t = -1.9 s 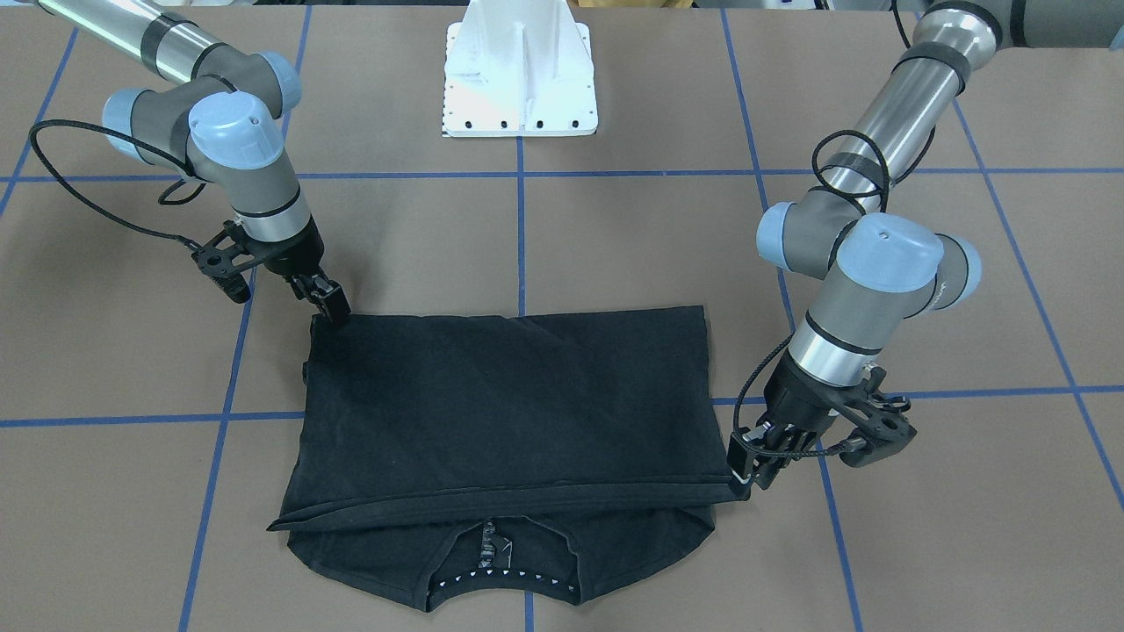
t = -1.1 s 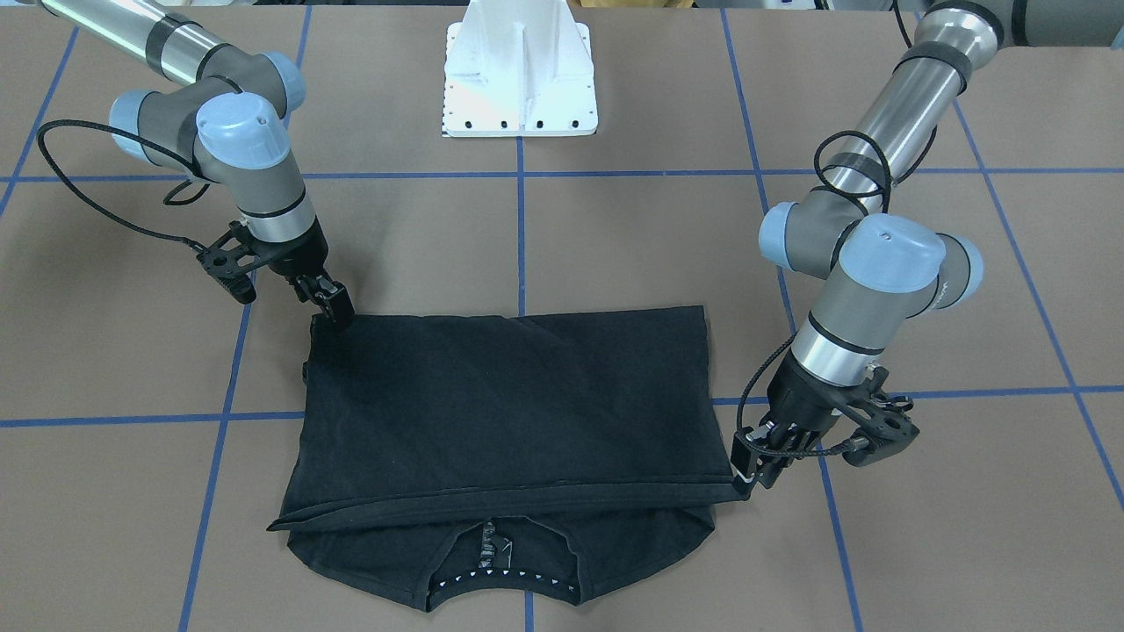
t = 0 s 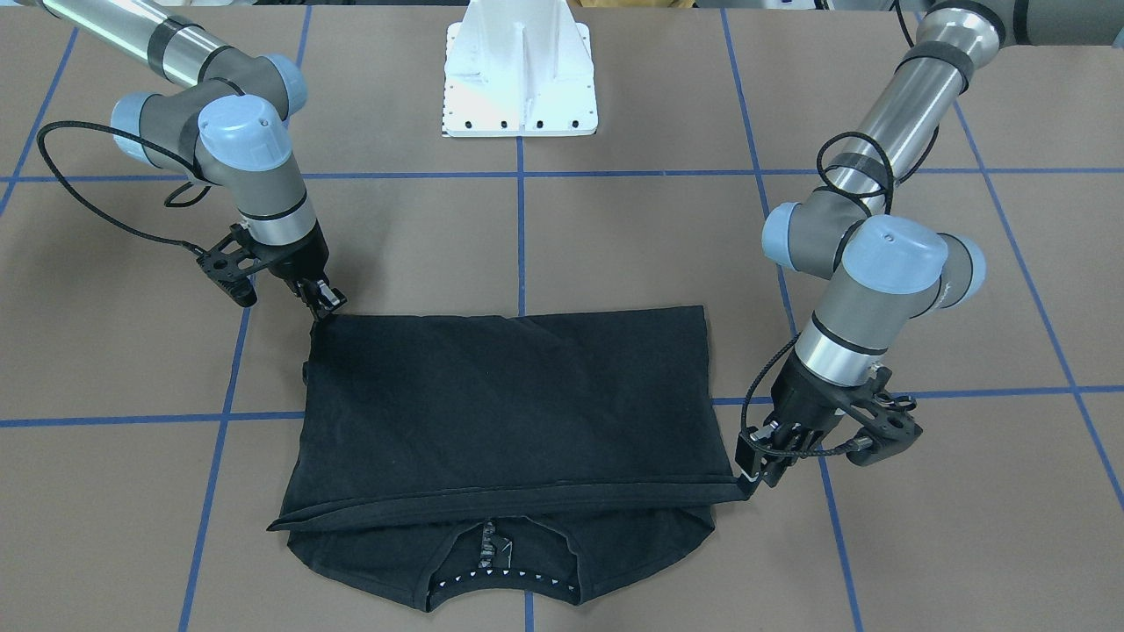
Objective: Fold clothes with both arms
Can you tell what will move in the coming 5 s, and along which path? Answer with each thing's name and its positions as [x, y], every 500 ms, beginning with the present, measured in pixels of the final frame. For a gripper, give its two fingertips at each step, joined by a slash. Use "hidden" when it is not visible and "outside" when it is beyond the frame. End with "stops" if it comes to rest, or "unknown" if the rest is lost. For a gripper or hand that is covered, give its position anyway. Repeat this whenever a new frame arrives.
black T-shirt: [506, 442] [489, 422] [472, 402] [461, 370] [454, 327] [450, 295] stops
robot's left gripper: [766, 482]/[744, 490] [766, 482]/[744, 490] [766, 481]/[745, 488] [764, 463]/[743, 469] [737, 427]/[715, 430] [705, 349]/[683, 350] [676, 292]/[652, 295] [676, 298]/[652, 302] [672, 299]/[649, 303] stops
robot's right gripper: [327, 323]/[326, 322] [322, 322]/[322, 322] [303, 279]/[302, 278] [336, 183]/[336, 183] [381, 103]/[380, 102] [401, 87]/[379, 67] [397, 114]/[362, 77] [393, 130]/[360, 93] stops

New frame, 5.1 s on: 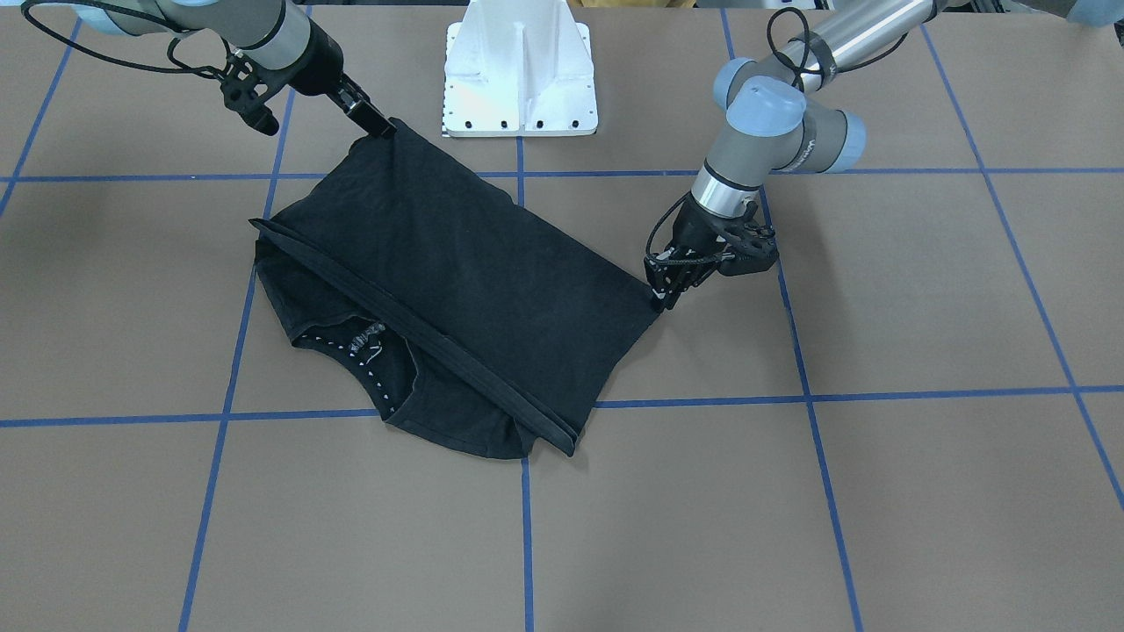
black T-shirt: [450, 295] [454, 298] [475, 346] [495, 396] [503, 416] stops
robot's left gripper: [668, 307]/[651, 310] [665, 318]/[664, 318] [668, 419]/[667, 419] [651, 566]/[650, 566] [632, 601]/[627, 602] [655, 595]/[605, 598] [712, 485]/[666, 481] [763, 394]/[722, 386] [772, 382]/[734, 377] stops
robot's right gripper: [392, 134]/[359, 96] [392, 134]/[358, 96] [387, 144]/[355, 106] [374, 159]/[342, 124] [378, 174]/[345, 142] [409, 180]/[372, 154] [417, 178]/[369, 167] [438, 186]/[390, 194] [442, 207]/[412, 216] [440, 216]/[411, 225] [433, 222]/[425, 224]

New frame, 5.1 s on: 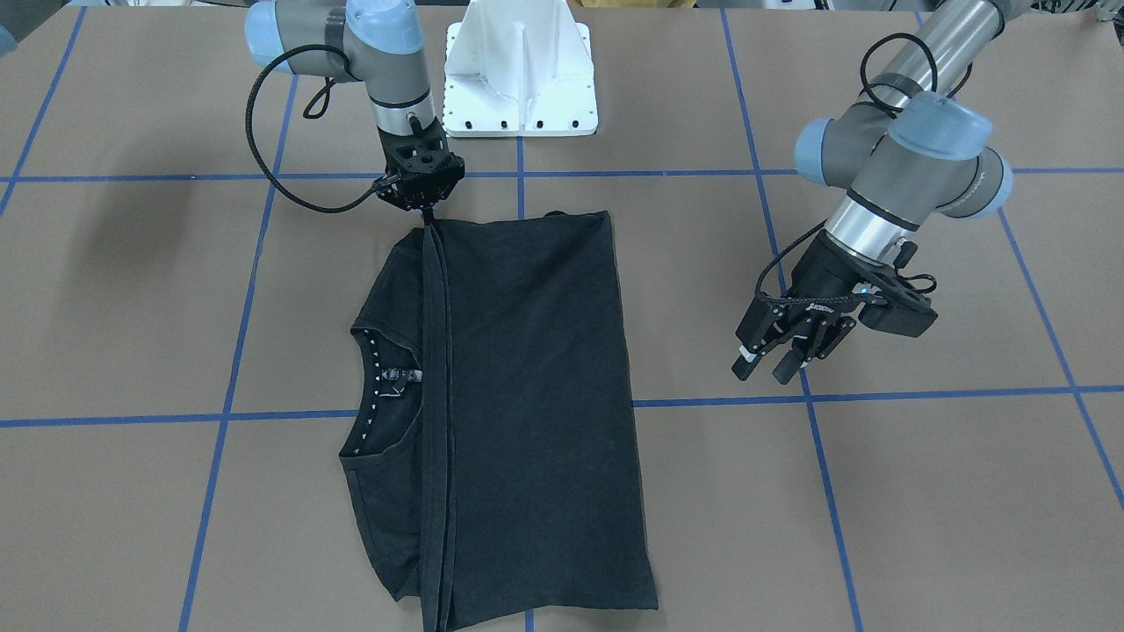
black T-shirt: [504, 418] [491, 400] [479, 383] [479, 383] [479, 383] [479, 383] [479, 383] [478, 380] [474, 376] [470, 365] [469, 363]
robot's left gripper: [776, 381]/[739, 377] [775, 379]/[738, 375] [774, 377]/[737, 373] [773, 376]/[736, 372] [772, 375]/[735, 371] [769, 374]/[732, 370] [766, 373]/[730, 369] [766, 372]/[729, 369] [719, 333]/[688, 330] [635, 242]/[611, 239] [608, 212]/[584, 215]
robot's right gripper: [429, 223]/[429, 223] [402, 215]/[401, 216] [379, 202]/[378, 202] [397, 193]/[365, 193] [403, 225]/[360, 206] [402, 247]/[370, 226] [392, 252]/[374, 239] [384, 247]/[382, 246] [384, 231]/[382, 230] [386, 216]/[384, 215] [385, 215]/[383, 214]

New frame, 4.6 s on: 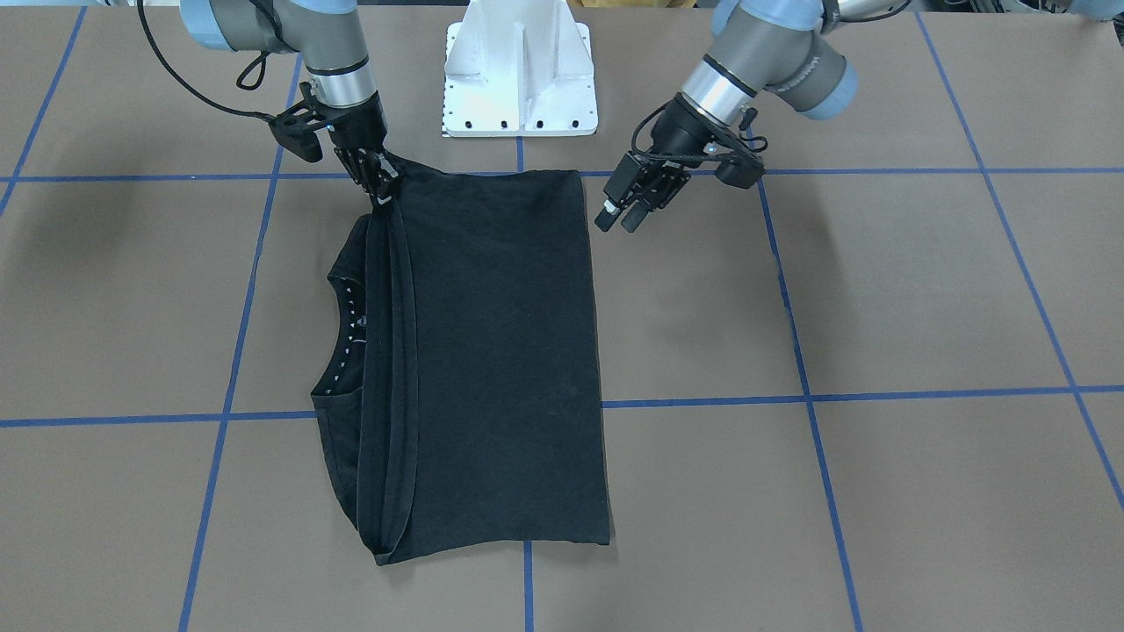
black T-shirt: [469, 363] [469, 363] [469, 363] [469, 363] [469, 363] [469, 361] [468, 357] [464, 349] [458, 336] [458, 369] [460, 411]
robot's left gripper: [625, 233]/[601, 231] [605, 207]/[581, 210] [593, 192]/[570, 195] [587, 185]/[565, 188] [583, 180]/[563, 184] [579, 179]/[564, 181] [571, 179]/[571, 179] [563, 149]/[563, 149] [560, 157]/[559, 157] [577, 302]/[576, 302] [623, 464]/[620, 466]
robot's right gripper: [385, 216]/[384, 214] [385, 214]/[383, 213] [386, 213]/[384, 212] [386, 212]/[385, 211] [387, 211]/[385, 210] [388, 209]/[386, 208] [388, 208]/[386, 207] [382, 192]/[381, 191] [361, 184]/[360, 183] [358, 293]/[357, 290] [347, 440]/[344, 434]

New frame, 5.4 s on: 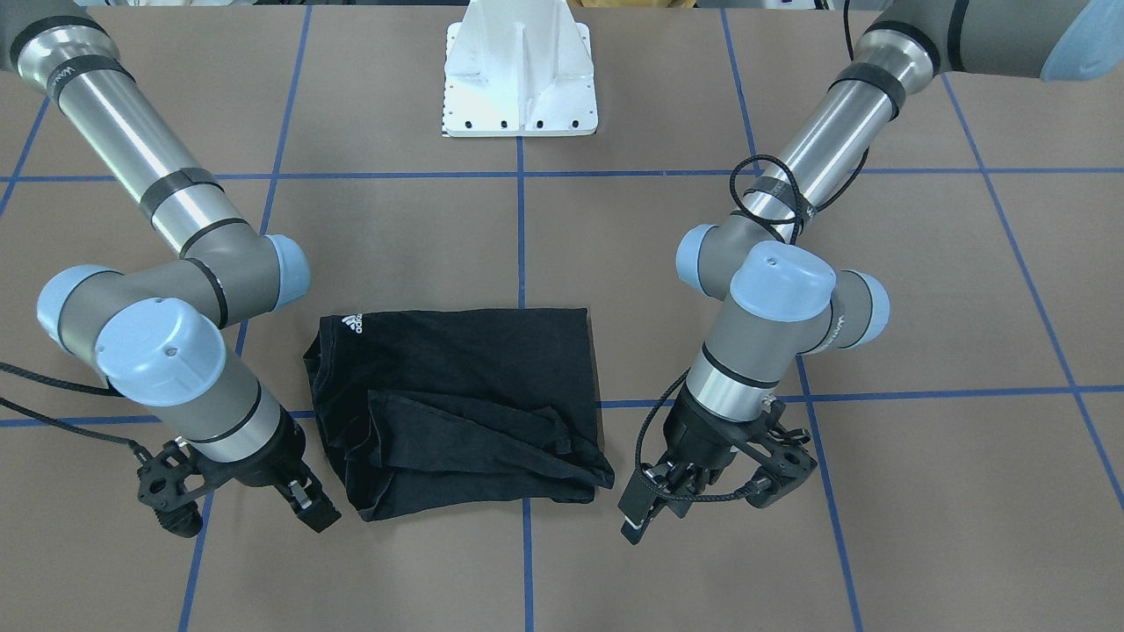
robot's left gripper: [671, 516]/[633, 536] [664, 511]/[611, 535] [658, 508]/[623, 521] [742, 467]/[690, 477] [765, 447]/[715, 455] [767, 446]/[717, 454] [769, 445]/[720, 453] [766, 440]/[716, 447] [767, 420]/[716, 427] [769, 415]/[718, 422] [780, 417]/[728, 423]
robot's right gripper: [332, 516]/[306, 478] [340, 496]/[304, 448] [419, 407]/[378, 371] [491, 376]/[445, 345] [500, 389]/[473, 371] [490, 378]/[490, 378] [477, 398]/[477, 398] [456, 444]/[456, 444] [420, 536]/[420, 536] [453, 538]/[453, 538] [527, 442]/[527, 442]

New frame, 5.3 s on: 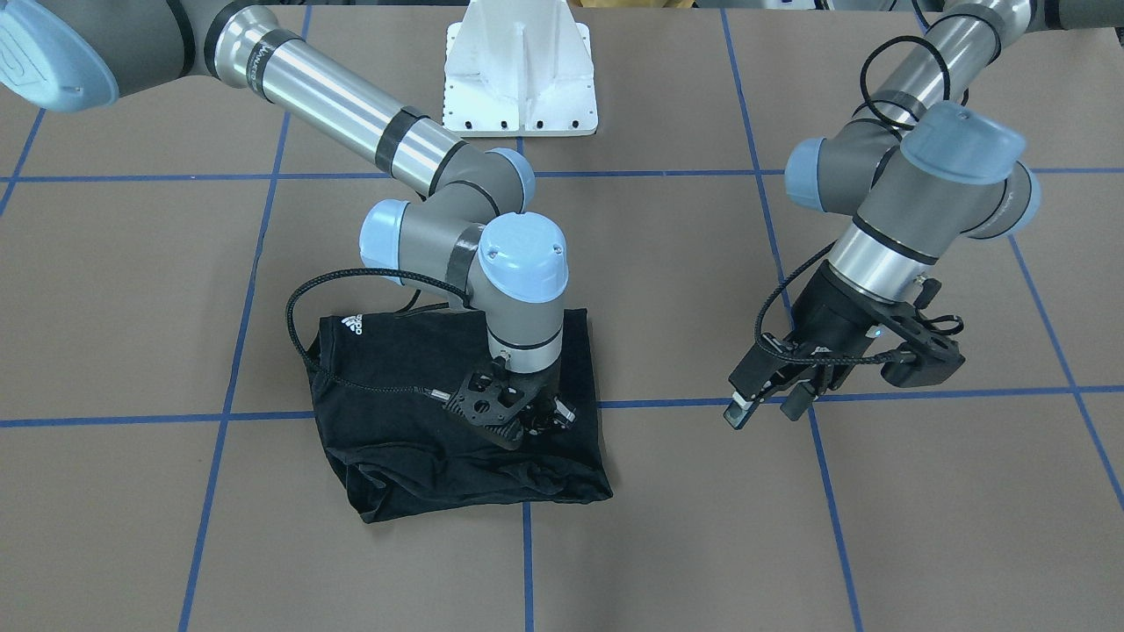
robot's left gripper: [786, 417]/[734, 423] [789, 413]/[737, 419] [789, 406]/[737, 411] [789, 397]/[736, 402] [787, 391]/[734, 395] [786, 390]/[732, 395] [785, 382]/[729, 387] [791, 381]/[732, 384] [848, 387]/[776, 374] [1018, 369]/[939, 342] outside/[1082, 295]
robot's right gripper: [526, 438]/[526, 438] [527, 475]/[527, 475] [529, 534]/[529, 534] [478, 512]/[478, 512] [421, 441]/[421, 441] [374, 474]/[374, 474] [344, 526]/[344, 526] [279, 556]/[279, 556] [205, 464]/[185, 455] [60, 362]/outside outside

